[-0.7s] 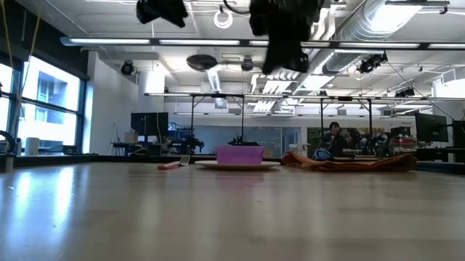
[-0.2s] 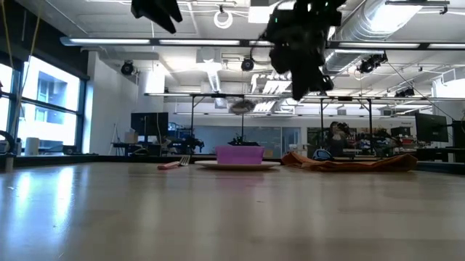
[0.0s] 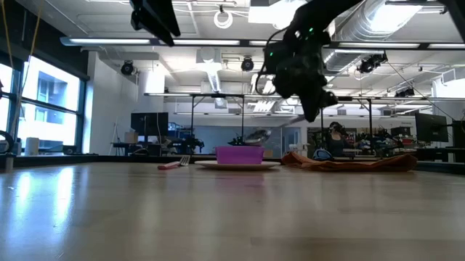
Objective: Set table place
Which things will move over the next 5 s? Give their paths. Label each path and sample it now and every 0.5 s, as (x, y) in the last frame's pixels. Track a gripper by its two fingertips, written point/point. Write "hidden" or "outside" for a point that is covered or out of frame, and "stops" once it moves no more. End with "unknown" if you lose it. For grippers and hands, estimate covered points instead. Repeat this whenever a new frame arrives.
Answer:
metal spoon: (277, 128) (256, 131) (254, 138) (258, 143) (260, 145) stops
robot's left gripper: (173, 45)/(178, 36) (172, 47)/(176, 39) (173, 46)/(177, 38) (173, 46)/(177, 37) (174, 46)/(177, 37) (175, 46)/(177, 37) (167, 58)/(167, 57) (136, 50)/(136, 50) (122, 73)/(122, 73) stops
robot's right gripper: (310, 120)/(310, 120) (282, 131)/(282, 131) (278, 123)/(278, 123) (289, 135)/(289, 135) (287, 135)/(290, 137) (284, 94)/(289, 97) (320, 7)/(320, 7) (350, 34)/(350, 34) (362, 65)/(362, 65) (361, 83)/(361, 83) (361, 83)/(361, 83)

